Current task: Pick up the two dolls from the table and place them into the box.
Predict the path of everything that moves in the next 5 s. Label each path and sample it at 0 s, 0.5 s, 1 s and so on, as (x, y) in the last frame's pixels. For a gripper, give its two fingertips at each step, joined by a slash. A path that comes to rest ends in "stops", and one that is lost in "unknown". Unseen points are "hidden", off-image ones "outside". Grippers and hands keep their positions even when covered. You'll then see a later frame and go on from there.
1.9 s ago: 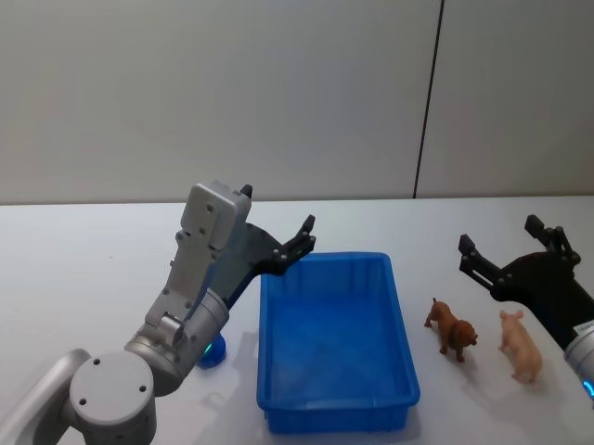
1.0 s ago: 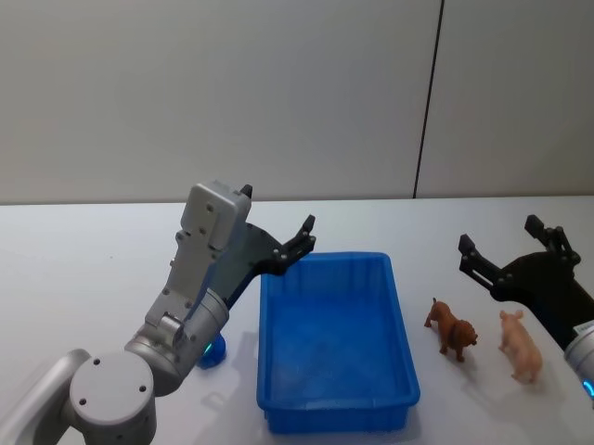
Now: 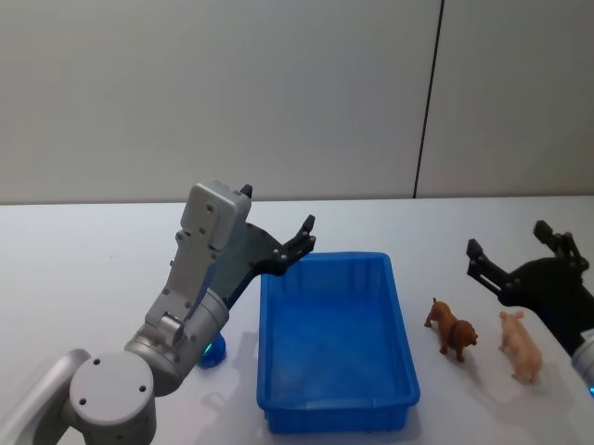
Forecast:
pink toy pig: (521, 347) (521, 347) (521, 347) (521, 347) (521, 347) (519, 345) (518, 325) (503, 283) (453, 256) (378, 302) (349, 368)
robot's right gripper: (475, 245)/(540, 227) (511, 279)/(578, 264) (513, 314)/(576, 301) (496, 339)/(554, 329) (489, 351)/(542, 341) (498, 352)/(526, 347) (503, 333)/(525, 329) (489, 289)/(512, 283) (440, 264)/(462, 256) (368, 273)/(388, 263) (279, 308)/(317, 284)

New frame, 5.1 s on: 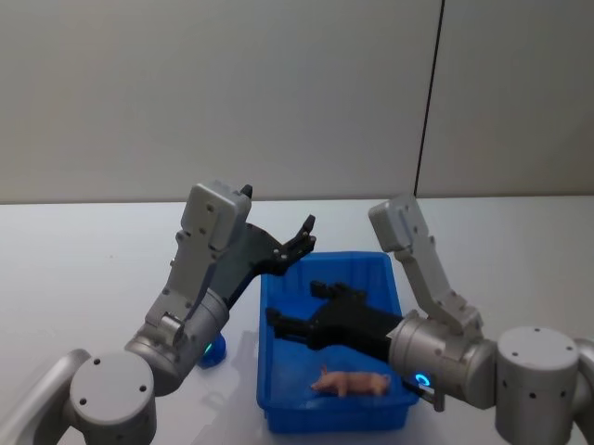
brown toy lion: hidden (452, 330) (452, 330) (452, 330) (452, 330) (452, 330) (450, 330) (448, 329) (444, 328) (438, 325) (435, 302)
robot's right gripper: (269, 313)/(310, 287) (293, 305)/(339, 276) (388, 301)/(439, 276) (505, 345)/(564, 321) (514, 377)/(569, 347) (479, 368)/(531, 340) (438, 357)/(487, 332) (417, 346)/(465, 321) (418, 337)/(450, 320) (421, 332)/(442, 321) (423, 312)/(445, 301)

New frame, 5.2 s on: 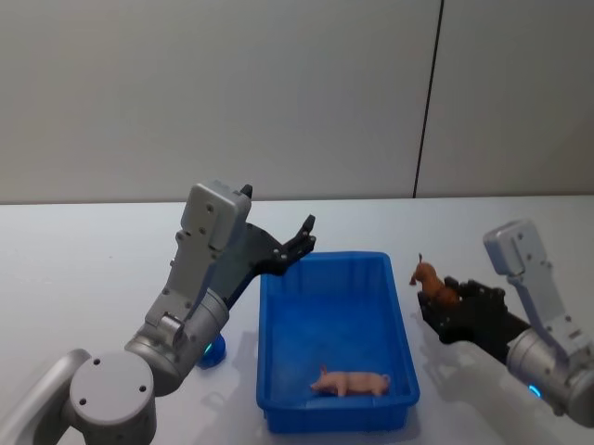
brown toy lion: (435, 286) (406, 248) (368, 249) (340, 317) (340, 358) (342, 364) stops
robot's left gripper: (249, 184)/(309, 215) (249, 184)/(309, 215) (249, 184)/(309, 215) (249, 184)/(309, 215) (250, 184)/(309, 214) (251, 182)/(310, 214) (250, 184)/(309, 216) (224, 209)/(282, 240) (191, 262)/(248, 287) (182, 322)/(236, 341) (172, 329)/(224, 342)
robot's right gripper: (422, 295)/(444, 282) (395, 251)/(417, 235) (353, 258)/(373, 239) (326, 292)/(346, 272) (305, 319)/(343, 285) (347, 289)/(389, 255) (425, 258)/(474, 230) (519, 238)/(578, 218) (573, 230)/outside (590, 227)/outside outside

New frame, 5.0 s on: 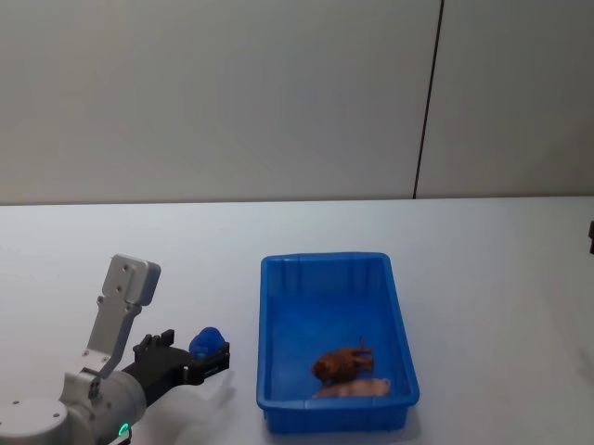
round blue toy: (207, 348) (207, 348) (207, 347) (202, 345) (198, 344) (195, 334) (189, 290) (200, 235) (241, 217) (289, 239) (320, 278)
robot's left gripper: (172, 329)/(224, 342) (175, 327)/(225, 339) (179, 326)/(228, 338) (183, 325)/(226, 336) (186, 326)/(223, 335) (190, 318)/(222, 327) (185, 268)/(209, 276) (195, 205)/(216, 212) (245, 188)/(260, 195) (304, 219)/(313, 224) (325, 232)/(340, 242)

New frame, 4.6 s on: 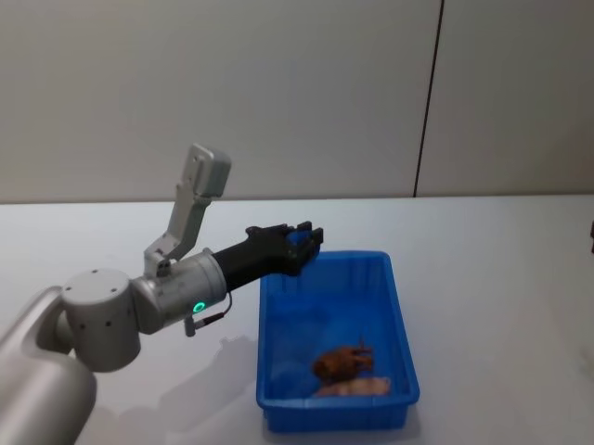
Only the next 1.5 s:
round blue toy: (299, 245) (325, 286) (349, 310) (361, 309)
robot's left gripper: (311, 225)/(320, 230) (325, 232)/(345, 245) (323, 231)/(358, 253) unknown

